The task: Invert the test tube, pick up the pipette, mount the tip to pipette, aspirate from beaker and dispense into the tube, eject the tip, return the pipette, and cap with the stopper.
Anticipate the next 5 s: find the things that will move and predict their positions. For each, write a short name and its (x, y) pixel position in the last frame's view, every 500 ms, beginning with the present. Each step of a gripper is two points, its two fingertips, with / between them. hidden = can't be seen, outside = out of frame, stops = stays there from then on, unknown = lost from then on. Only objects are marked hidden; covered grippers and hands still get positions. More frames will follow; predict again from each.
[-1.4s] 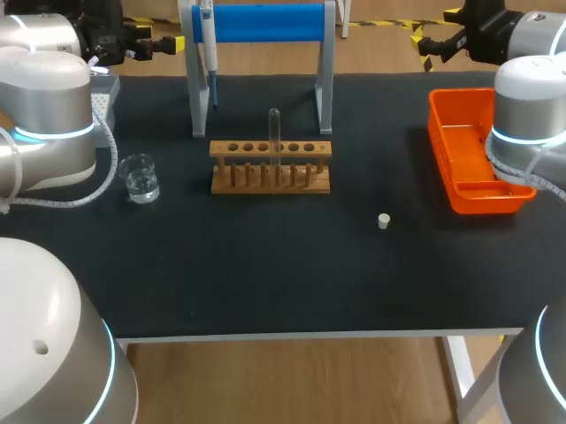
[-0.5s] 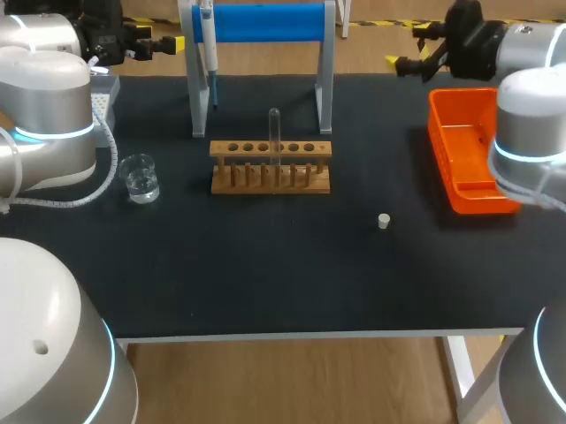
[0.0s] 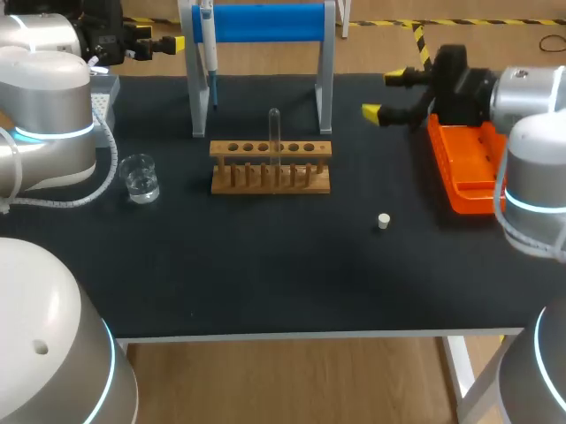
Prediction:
robot's left gripper: (153, 30)/(181, 39) (153, 30)/(181, 39) (153, 30)/(181, 39) (165, 33)/(191, 49) (182, 103)/(205, 128) (190, 132)/(210, 161) stops
robot's right gripper: (361, 106)/(381, 79) (352, 140)/(366, 108) (352, 153)/(360, 116) (352, 153)/(361, 116) (352, 153)/(361, 116) (352, 153)/(361, 116) (352, 153)/(361, 116) (343, 150)/(344, 112) (319, 141)/(316, 105) (302, 140)/(296, 111) (291, 140)/(284, 115)

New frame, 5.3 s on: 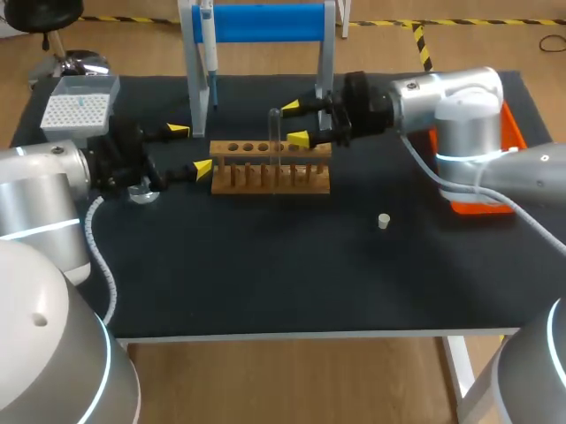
clear glass test tube: (275, 146) (275, 146) (275, 146) (275, 146) (275, 146) (276, 146) (277, 140) (280, 133) (284, 126) (288, 119) (290, 116)
robot's right gripper: (284, 138)/(279, 116) (274, 136)/(269, 117) (267, 136)/(263, 122) (265, 137)/(261, 124) (263, 135)/(261, 126) (263, 134)/(262, 127) (265, 126)/(264, 119) (263, 115)/(262, 108) (262, 98)/(261, 91) (274, 94)/(273, 87) (275, 95)/(274, 88)

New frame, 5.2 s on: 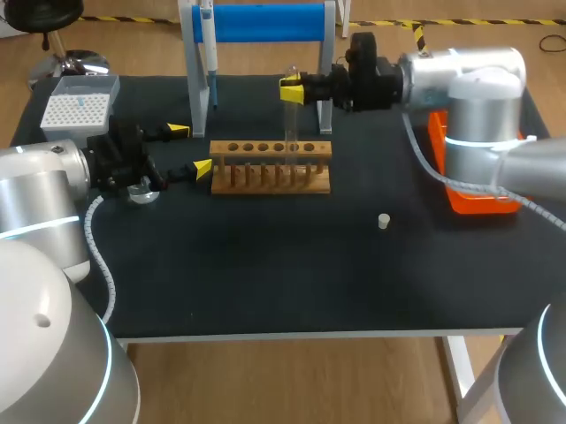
clear glass test tube: (291, 117) (302, 137) (306, 146) (309, 149) (307, 144) stops
robot's left gripper: (190, 132)/(210, 161) (190, 132)/(210, 161) (190, 132)/(210, 161) (190, 132)/(210, 161) (190, 132)/(210, 161) (190, 132)/(210, 161) (196, 127)/(215, 158) (203, 124)/(224, 167) (231, 126)/(249, 173) (264, 141)/(269, 180) (282, 144)/(279, 176)
robot's right gripper: (277, 92)/(276, 87) (288, 101)/(287, 101) (289, 113)/(288, 118) (288, 121)/(288, 130) (286, 114)/(286, 122) stops

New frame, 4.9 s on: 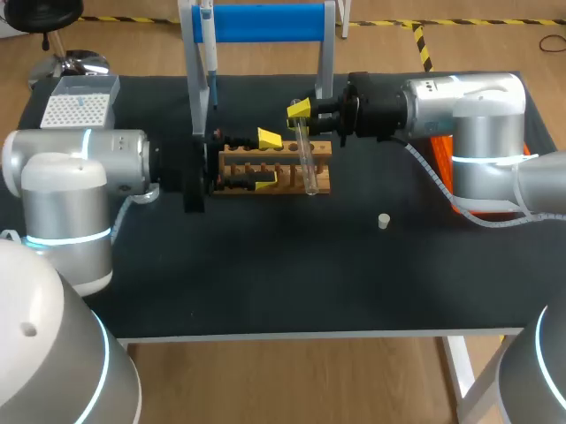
robot's left gripper: (281, 147)/(276, 178) (293, 146)/(290, 179) (308, 148)/(303, 182) (320, 148)/(314, 179) (323, 154)/(319, 174) (320, 158)/(317, 173) stops
robot's right gripper: (285, 114)/(284, 122) (285, 114)/(285, 122) (285, 114)/(285, 122) (285, 114)/(285, 122) (285, 114)/(285, 122) (285, 114)/(285, 122) (285, 114)/(285, 122) (285, 110)/(284, 126) (285, 100)/(284, 136) (327, 104)/(326, 128) (338, 130)/(345, 131)

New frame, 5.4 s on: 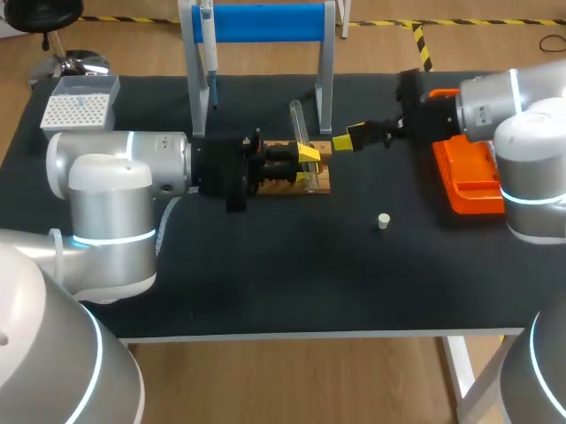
clear glass test tube: (304, 147) (304, 147) (304, 147) (304, 147) (304, 147) (304, 147) (304, 147) (304, 147) (305, 147) (307, 140) (308, 125)
robot's left gripper: (320, 161)/(319, 169) (320, 161)/(319, 169) (320, 161)/(319, 169) (320, 161)/(319, 169) (320, 161)/(319, 169) (320, 161)/(319, 169) (320, 161)/(319, 169) (320, 161)/(319, 169) (320, 161)/(319, 169) (320, 145)/(319, 155) (319, 116)/(318, 128)
robot's right gripper: (331, 143)/(343, 134) (326, 162)/(339, 143) (323, 167)/(334, 141) (317, 164)/(329, 136) (306, 170)/(319, 142) (303, 170)/(315, 142) stops

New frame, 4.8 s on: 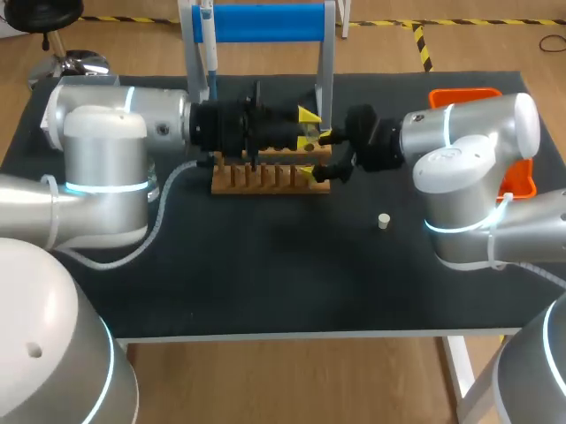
clear glass test tube: (310, 130) (306, 121) (303, 120) (302, 117) (297, 113) (293, 110) (287, 109) (281, 110) (282, 114) (282, 117) (281, 119)
robot's left gripper: (321, 123)/(320, 135) (316, 112)/(316, 123) (316, 104)/(317, 113) (316, 102)/(317, 112) (313, 99)/(314, 108) (306, 88)/(307, 96) (299, 86)/(301, 94) (292, 88)/(293, 96) (291, 93)/(293, 100) (292, 97)/(294, 103) (291, 102)/(293, 108)

